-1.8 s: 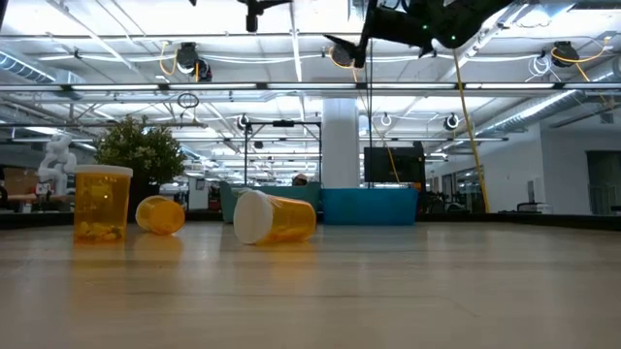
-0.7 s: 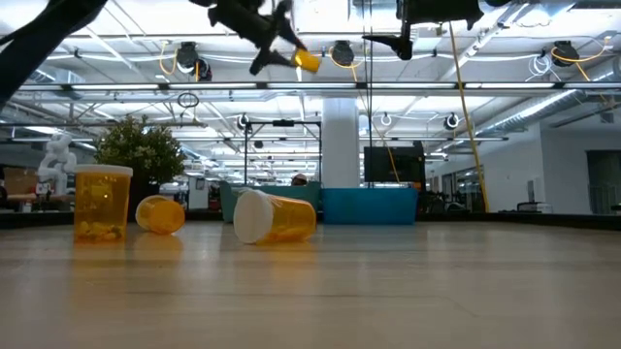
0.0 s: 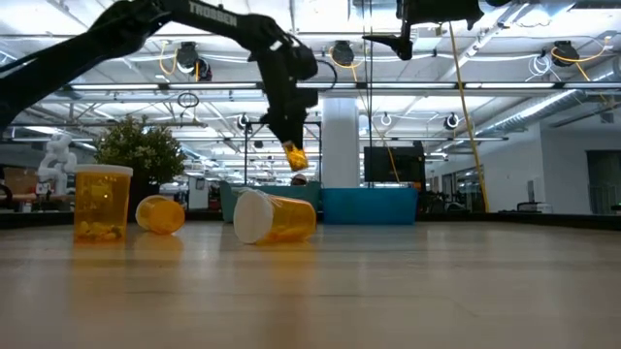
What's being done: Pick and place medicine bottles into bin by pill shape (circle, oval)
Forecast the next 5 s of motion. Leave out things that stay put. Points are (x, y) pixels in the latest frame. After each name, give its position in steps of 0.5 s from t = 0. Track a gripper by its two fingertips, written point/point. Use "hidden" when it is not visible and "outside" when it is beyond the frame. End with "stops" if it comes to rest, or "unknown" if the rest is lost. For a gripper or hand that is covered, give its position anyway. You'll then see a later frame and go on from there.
orange pill bottle with white cap: (295, 156) (296, 180) (297, 191) stops
orange pill bottle with white cap: (275, 218) (275, 218) (275, 218) (275, 218) (275, 218) (275, 218) (275, 218) (275, 218) (273, 218) (271, 216) (276, 177)
robot's left gripper: (292, 150)/(300, 149) (294, 187)/(301, 188) (298, 194)/(305, 195) (300, 195)/(307, 198) (294, 180)/(304, 185) (284, 119)/(299, 113) (276, 96)/(300, 81) (242, 140)/(285, 126) (242, 197)/(296, 191) (233, 238)/(277, 242) (267, 205)/(295, 201)
robot's right gripper: outside/(361, 35) outside/(362, 36) outside/(363, 38) outside/(363, 39) outside/(363, 38) outside/(363, 36) outside/(368, 17) outside/(374, 5) outside/(373, 10) outside/(372, 10) outside/(365, 9)

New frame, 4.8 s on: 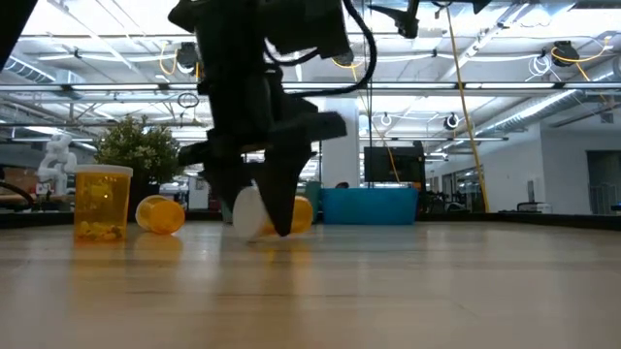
orange pill bottle with white cap: (273, 213) (281, 123) (290, 33) (293, 20) (293, 26) (294, 32) (298, 29) (303, 26) (306, 14) (309, 0) (308, 0)
robot's left gripper: (253, 231)/(282, 233) (285, 108)/(311, 89) (290, 40)/(306, 17) (293, 46)/(307, 24) (293, 51)/(306, 30) (293, 54)/(305, 34) (289, 57)/(306, 33) (275, 35)/(299, 2) (286, 6)/outside outside outside
robot's right gripper: outside/(367, 4) outside/(381, 35) outside/(358, 27) outside/(319, 48) (301, 13)/(309, 56) (302, 19)/(307, 49) (303, 24)/(308, 50) (312, 24)/(314, 49) outside/(315, 14) outside/(316, 7) outside/(316, 6)

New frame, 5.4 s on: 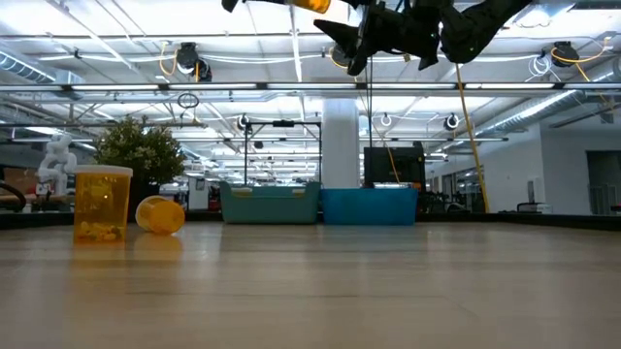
orange pill bottle with white cap: (308, 1) (302, 16) (286, 48) (286, 111) (273, 172) (272, 193) stops
robot's left gripper: (294, 2)/outside (290, 22)/(302, 3) (274, 50)/(284, 37) (281, 104)/(289, 98) (269, 168)/(274, 167) (267, 192)/(270, 195) (270, 193)/(274, 198) (265, 169)/(272, 171) (267, 120)/(285, 113) (247, 133)/(274, 131) (170, 160)/(208, 163)
robot's right gripper: outside/(316, 21) (340, 2)/(331, 39) outside/(339, 25) (345, 6)/(338, 42) (345, 9)/(340, 47) (345, 11)/(340, 49) (345, 11)/(340, 49) (345, 10)/(340, 48) (355, 10)/(350, 49) outside/(361, 38) outside/(368, 20)

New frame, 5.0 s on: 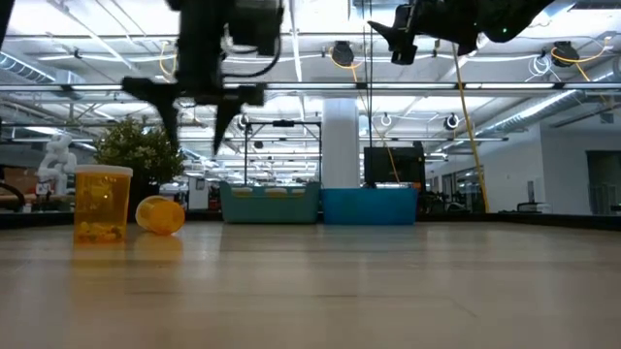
orange pill bottle with white cap: (160, 215) (160, 215) (168, 209) (179, 202) (213, 156) (271, 60) hidden hidden hidden hidden hidden
robot's left gripper: (177, 156)/(214, 158) (127, 205)/(185, 205) (136, 226)/(192, 220) (158, 224)/(190, 219) (209, 168)/(232, 158) (279, 49)/(291, 30) outside outside outside outside outside
robot's right gripper: outside/(368, 19) outside/(363, 32) outside/(361, 41) (362, 11)/(360, 53) (353, 24)/(356, 65) (340, 2)/(341, 48) outside/(329, 3) outside outside outside outside

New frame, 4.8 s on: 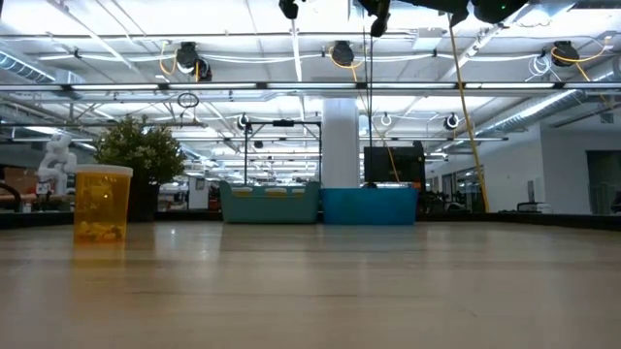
orange pill bottle with white cap: hidden hidden hidden hidden hidden hidden hidden hidden hidden (326, 14) (304, 69)
robot's left gripper: outside outside outside outside outside outside outside outside outside (329, 1)/outside (307, 55)/(312, 43)
robot's right gripper: outside outside outside outside outside outside outside outside outside/(344, 1) outside/(346, 28) outside/(359, 26)

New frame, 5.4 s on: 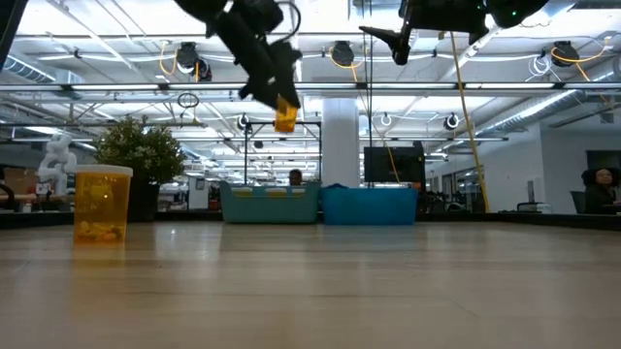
orange pill bottle with white cap: (286, 112) (277, 155) (273, 173) (272, 184) (272, 190) stops
robot's left gripper: (289, 112)/(300, 107) (278, 153)/(292, 152) (269, 170)/(284, 170) (271, 182)/(287, 183) (271, 190)/(288, 192) (270, 158)/(291, 159) (234, 118)/(250, 100) (171, 86)/(188, 67) (107, 109)/(162, 84) (88, 139)/(141, 129) (80, 174)/(130, 168)
robot's right gripper: outside/(359, 26) outside/(359, 26) outside/(359, 26) outside/(359, 26) outside/(359, 26) outside/(359, 26) outside/(359, 30) outside/(361, 29) outside/(364, 21) outside/(375, 5) outside

